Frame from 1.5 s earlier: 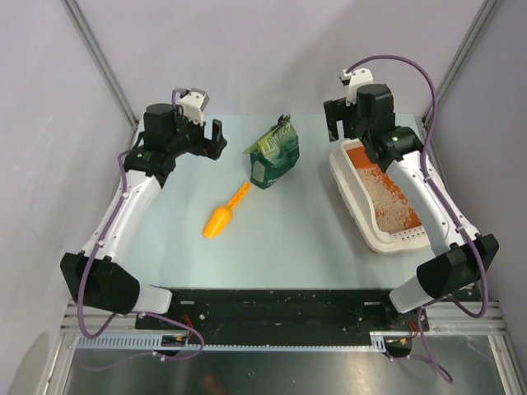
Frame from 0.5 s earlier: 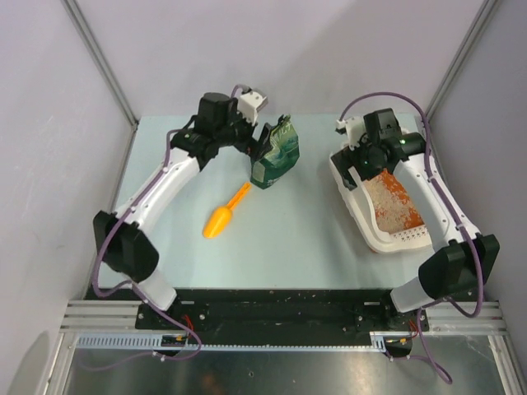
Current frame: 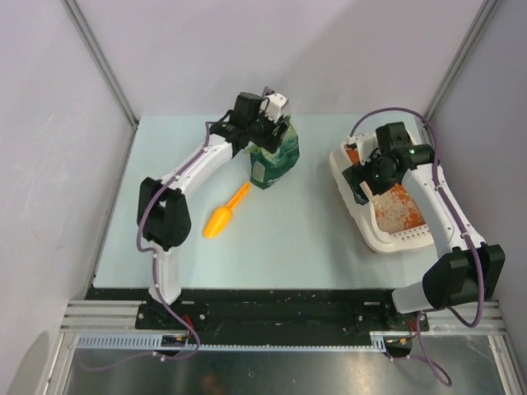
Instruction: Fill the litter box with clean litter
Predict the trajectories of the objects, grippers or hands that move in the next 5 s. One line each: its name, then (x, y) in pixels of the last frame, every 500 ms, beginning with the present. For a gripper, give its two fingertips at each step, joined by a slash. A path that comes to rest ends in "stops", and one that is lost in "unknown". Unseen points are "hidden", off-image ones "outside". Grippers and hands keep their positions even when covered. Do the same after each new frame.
green litter bag: (274, 155) (275, 158) (276, 162) (277, 167) (277, 178) (278, 190) (278, 199) stops
black bag clip: (282, 123) (284, 127) (287, 131) (289, 137) (291, 150) (292, 163) (293, 173) (294, 180) (291, 179) stops
white and orange litter box: (393, 191) (393, 191) (393, 191) (393, 190) (397, 188) (400, 185) stops
robot's left gripper: (262, 130)/(280, 142) (271, 139)/(273, 140) (276, 144)/(276, 144) (275, 155)/(275, 155) (273, 173)/(273, 173) (273, 180)/(275, 187) (275, 180)/(276, 185) (273, 190)/(273, 190) (276, 180)/(277, 191) (261, 168)/(267, 183) (255, 166)/(264, 179)
robot's right gripper: (357, 201)/(381, 185) (358, 199)/(381, 183) (357, 199)/(380, 183) (359, 198)/(368, 191) (357, 178)/(378, 160) (330, 178)/(344, 154) (307, 175)/(317, 149) (304, 182)/(307, 161) (298, 195)/(299, 172) (295, 185)/(295, 167) (295, 182)/(294, 177)

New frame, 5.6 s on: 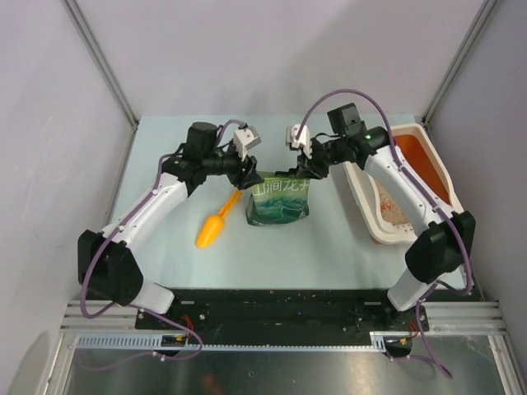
green litter bag: (278, 198) (278, 198) (278, 196) (278, 195) (278, 195) (278, 194) (278, 191) stops
black bag clip: (290, 174) (294, 183) (317, 239) (325, 258) (327, 263) stops
robot's left gripper: (256, 167)/(264, 179) (270, 170)/(275, 187) (267, 164)/(272, 182) (225, 159)/(241, 170) (218, 173)/(231, 169) (249, 168)/(254, 162) (263, 152)/(263, 152) (261, 150)/(261, 150) (257, 143)/(260, 148) (259, 133)/(264, 151) (265, 161)/(265, 161)
robot's right gripper: (296, 176)/(297, 170) (298, 178)/(299, 173) (322, 240)/(321, 236) (329, 259)/(329, 256) (326, 239)/(331, 218) (319, 202)/(334, 186) (307, 166)/(323, 153) (280, 173)/(287, 158) (276, 161)/(276, 161) stops

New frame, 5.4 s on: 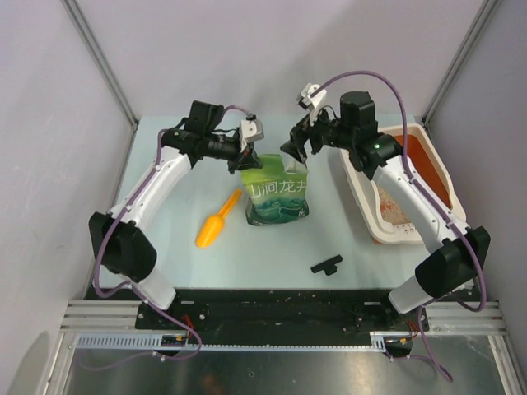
robot's left gripper: (263, 165)/(263, 165) (261, 170)/(261, 170) (265, 172)/(265, 172) (267, 174)/(267, 174) (269, 173)/(269, 173) (269, 173)/(269, 173) (269, 173)/(269, 173) (261, 152)/(269, 176) (212, 185)/(231, 200) (207, 210)/(224, 226) (208, 219)/(221, 231)
robot's right gripper: (281, 148)/(295, 127) (290, 164)/(309, 147) (293, 172)/(313, 158) (307, 177)/(331, 169) (299, 171)/(322, 162) (297, 177)/(320, 168) (313, 174)/(336, 168) (320, 151)/(343, 145) (321, 138)/(344, 126) stops

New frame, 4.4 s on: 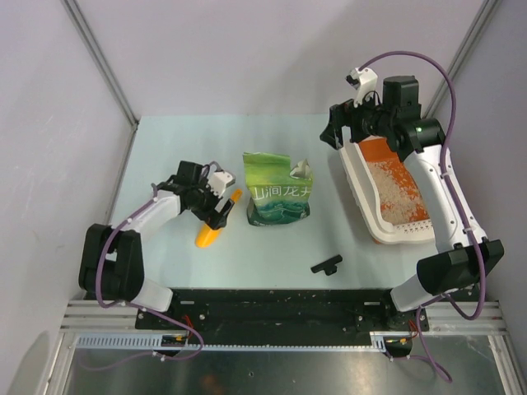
orange plastic scoop: (217, 221) (217, 221) (213, 214) (210, 148) (232, 152) (235, 164) (239, 167) (250, 166) (271, 158) (283, 157) (288, 167)
robot's left gripper: (207, 208)/(225, 224) (207, 218)/(221, 232) (208, 220)/(220, 229) (201, 141)/(212, 150) (229, 158)/(237, 169) (231, 167)/(239, 180) (236, 171)/(243, 186) (223, 140)/(238, 173) (248, 128)/(256, 165) (265, 137)/(267, 163) (279, 144)/(278, 158)
robot's right gripper: (322, 137)/(345, 124) (321, 137)/(343, 123) (319, 138)/(341, 122) (306, 132)/(324, 106) (268, 137)/(269, 105) (266, 144)/(255, 123) (261, 145)/(257, 139) (277, 152)/(275, 146) (305, 161)/(306, 154) (311, 184)/(312, 178) (304, 193)/(305, 187)

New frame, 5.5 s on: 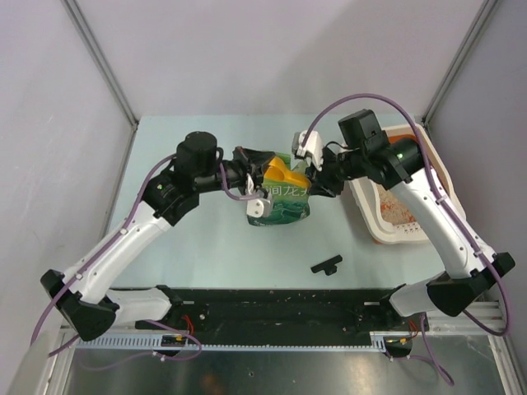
orange plastic scoop: (294, 178) (283, 145) (293, 135) (299, 128) (303, 124) (304, 123) (303, 122) (313, 118) (321, 116) (313, 127) (310, 141)
robot's left gripper: (276, 157)/(276, 157) (268, 141)/(268, 141) (285, 131)/(285, 131) (292, 127)/(292, 127) (294, 127)/(294, 127) (296, 125)/(296, 125) (296, 125)/(296, 125) (290, 124)/(298, 133) (274, 124)/(285, 141) (304, 122)/(309, 130) (311, 138)/(311, 138)
robot's right gripper: (308, 191)/(310, 183) (337, 106)/(355, 99) (320, 112)/(330, 110) (314, 112)/(319, 111) (314, 112)/(318, 112) (312, 110)/(316, 110) (311, 111)/(314, 111) (313, 111)/(315, 110) (325, 105)/(329, 104) (315, 119)/(318, 118) (316, 123)/(326, 120)

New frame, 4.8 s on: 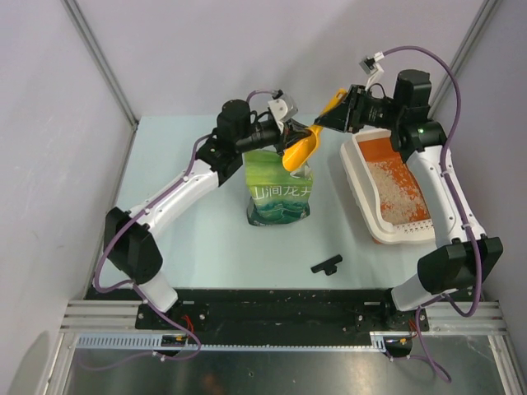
orange plastic scoop: (310, 135) (308, 150) (307, 151) (306, 150) (319, 137) (332, 126) (322, 142) (318, 153) (318, 157) (312, 160) (310, 164)
robot's left gripper: (311, 132)/(311, 132) (309, 144)/(309, 144) (308, 144)/(308, 144) (309, 141)/(309, 141) (303, 130)/(309, 148) (267, 130)/(276, 152) (271, 165)/(271, 166) (272, 168)/(272, 168) (273, 169)/(273, 169) stops
robot's right gripper: (315, 121)/(318, 121) (326, 124)/(333, 120) (317, 131)/(321, 128) (318, 131)/(321, 130) (325, 125)/(326, 125) (337, 115)/(342, 113) (324, 128)/(328, 125) (320, 144)/(324, 139) (313, 155)/(317, 149) (306, 151)/(311, 148) (305, 157)/(312, 154)

